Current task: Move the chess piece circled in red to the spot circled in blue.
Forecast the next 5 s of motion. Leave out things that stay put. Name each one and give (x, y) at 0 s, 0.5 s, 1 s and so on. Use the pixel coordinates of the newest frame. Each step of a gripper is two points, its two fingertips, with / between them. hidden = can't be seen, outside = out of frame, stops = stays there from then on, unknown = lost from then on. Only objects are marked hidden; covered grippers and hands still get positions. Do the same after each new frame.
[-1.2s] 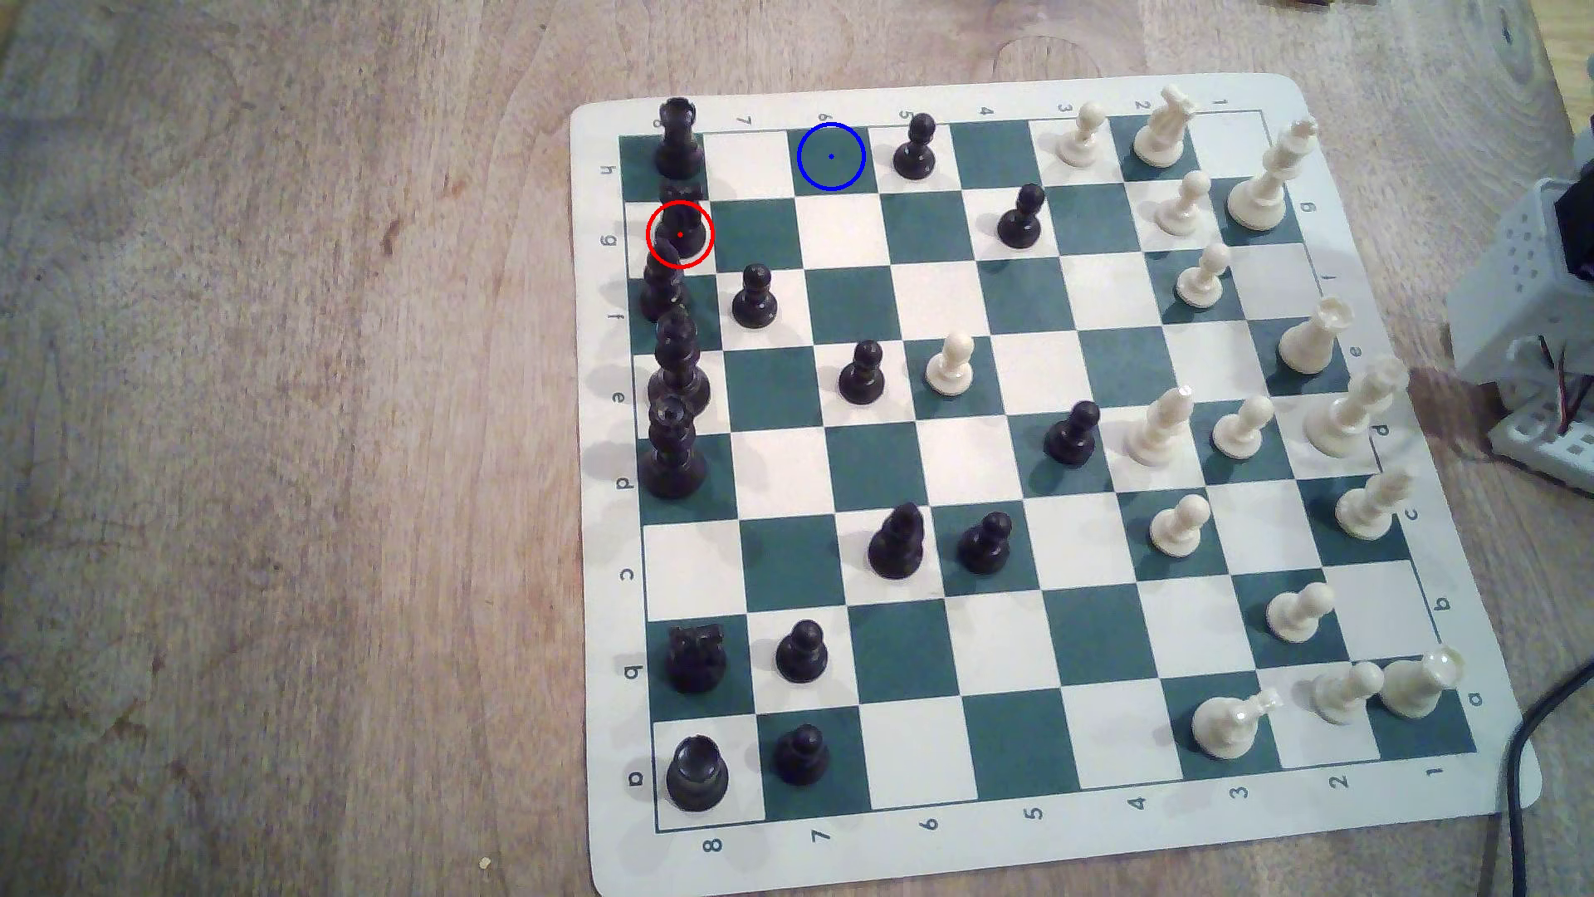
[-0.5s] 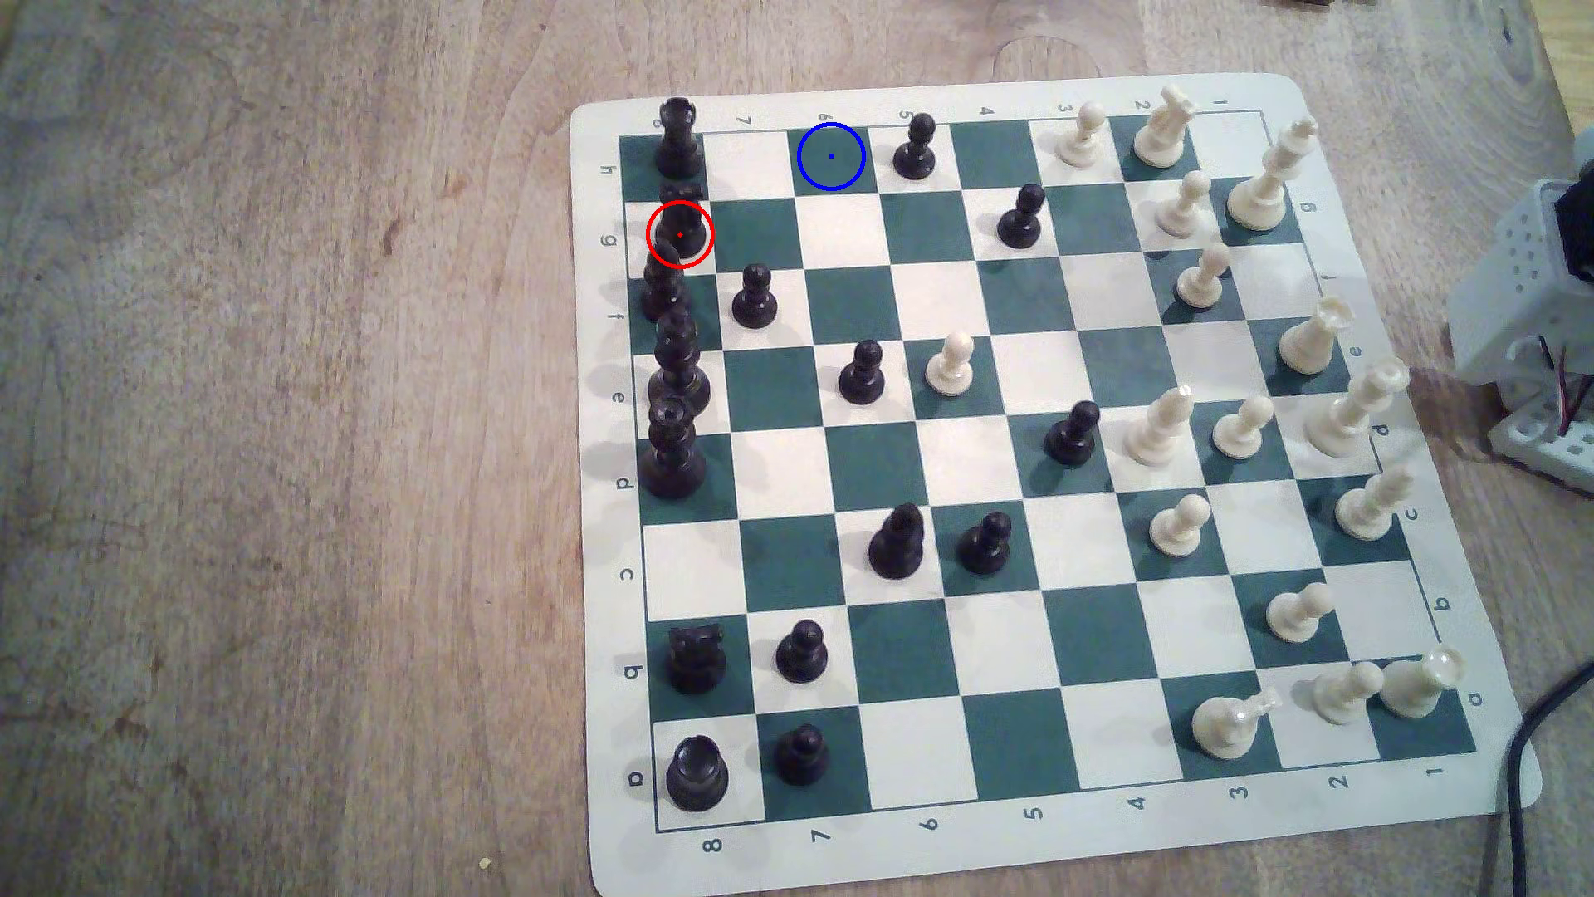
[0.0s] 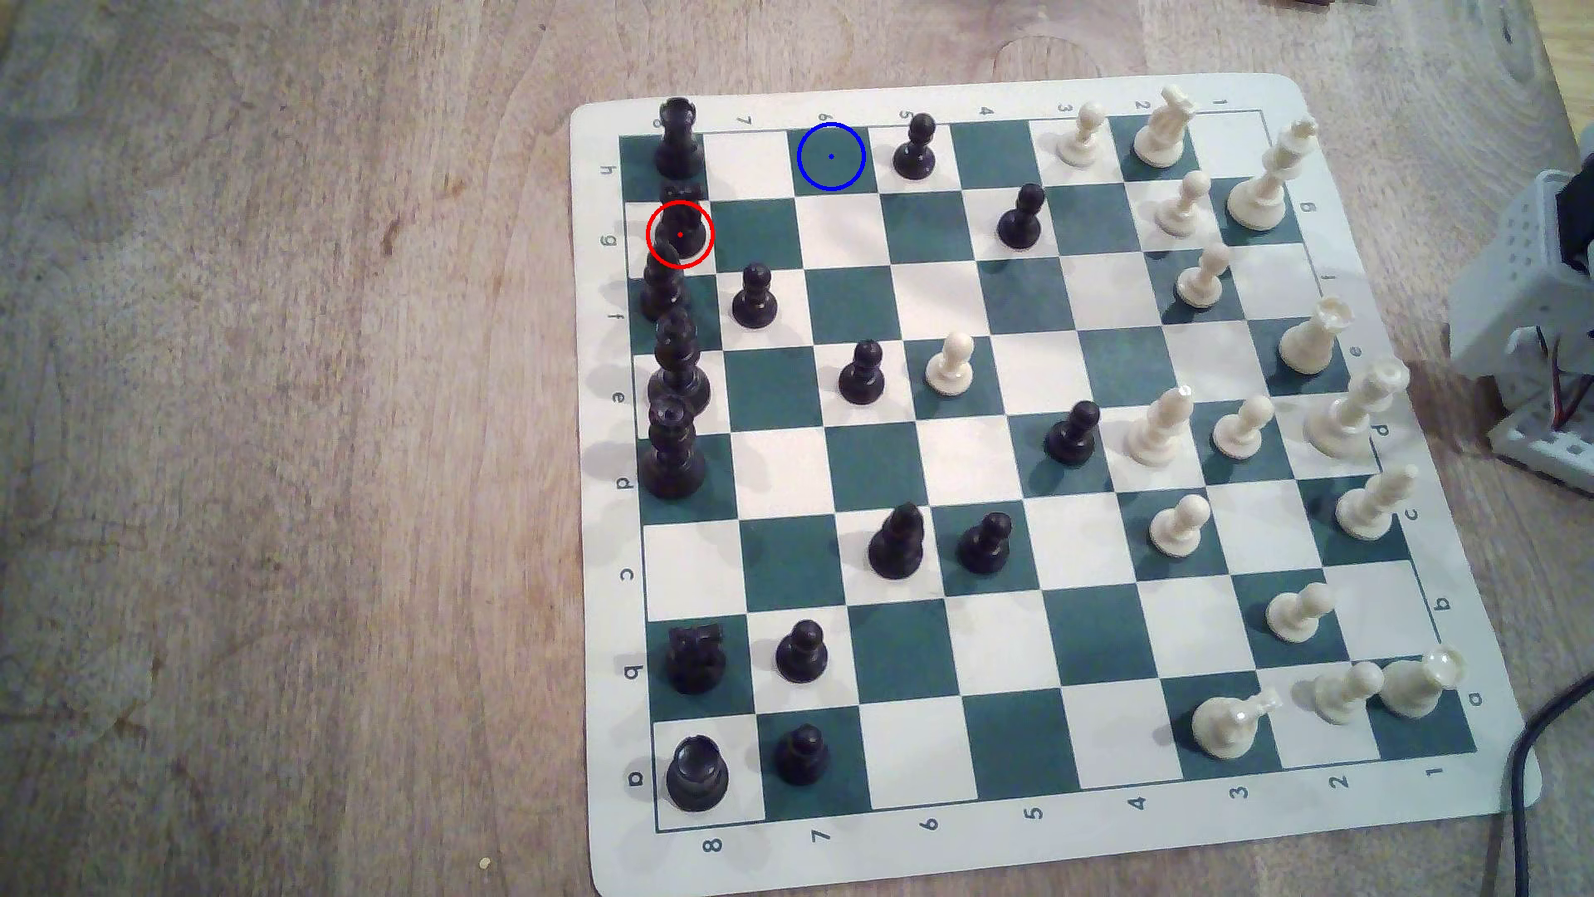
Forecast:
gripper: outside (1193, 53)/(1193, 52) (960, 151)/(959, 149) (800, 146)/(800, 140) (722, 164)/(726, 140) (689, 157)/(698, 126) (673, 189)/(682, 156) (667, 206)/(677, 174) (675, 224)/(683, 194) (665, 229)/(672, 207) (667, 226)/(669, 221)

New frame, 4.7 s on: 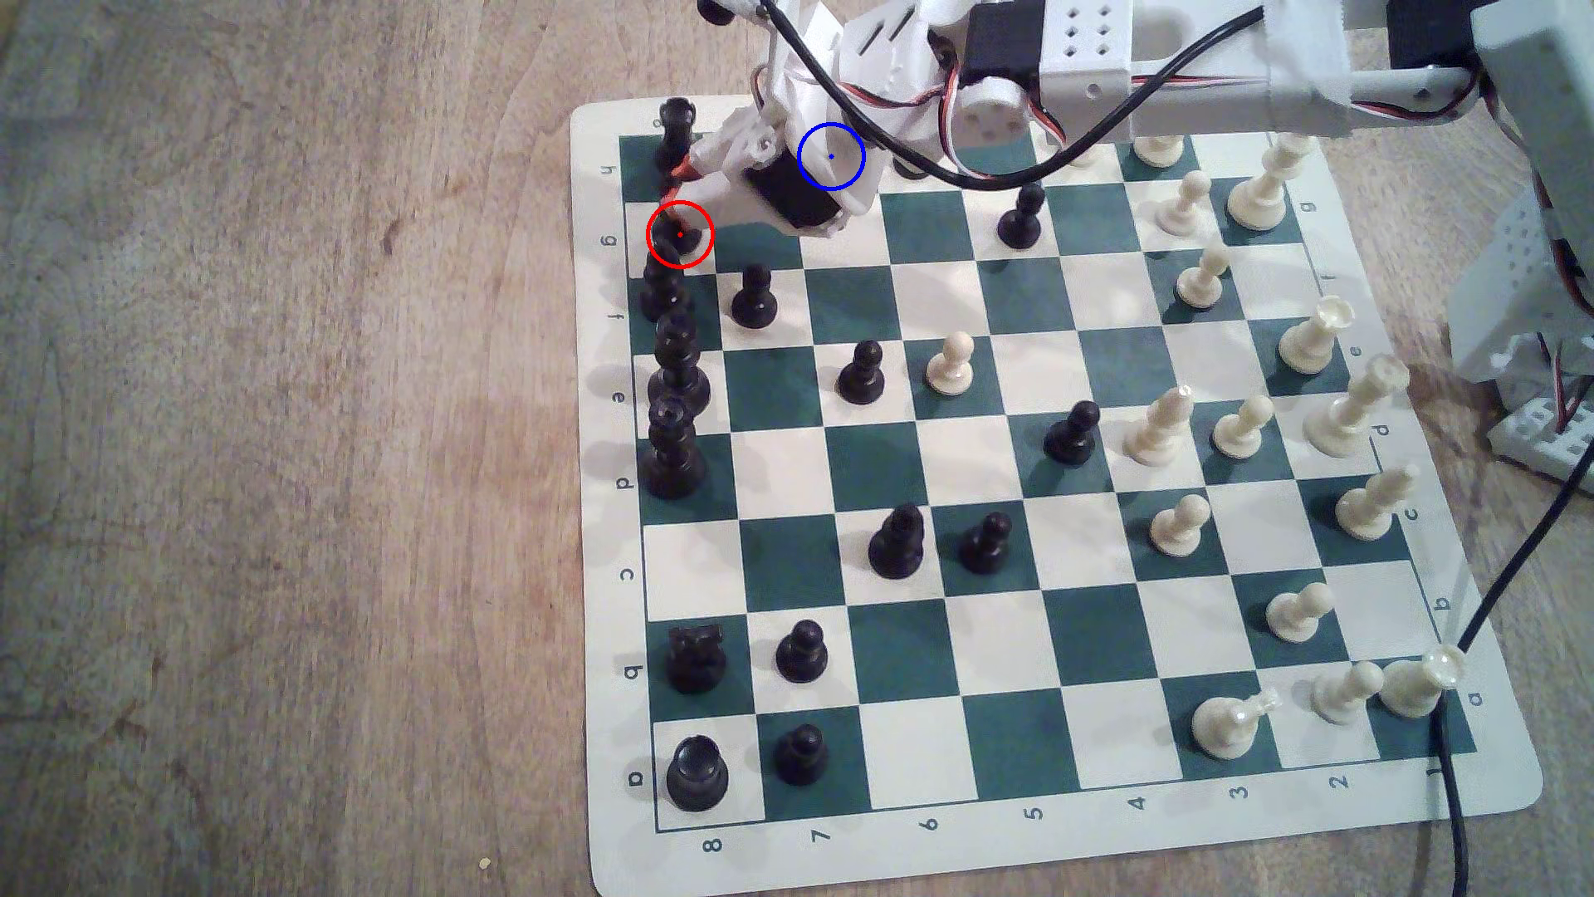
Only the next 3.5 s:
black chess knight: (677, 217) (675, 212) (698, 139) (720, 67) (753, 56) (788, 60) (815, 77) (829, 115)
gripper: (666, 227)/(670, 216) (667, 226)/(669, 221) (660, 209)/(662, 203) (686, 90)/(687, 84) (797, 6)/(799, 1) (804, 32)/(807, 27) (798, 76)/(801, 71) (817, 120)/(818, 115)

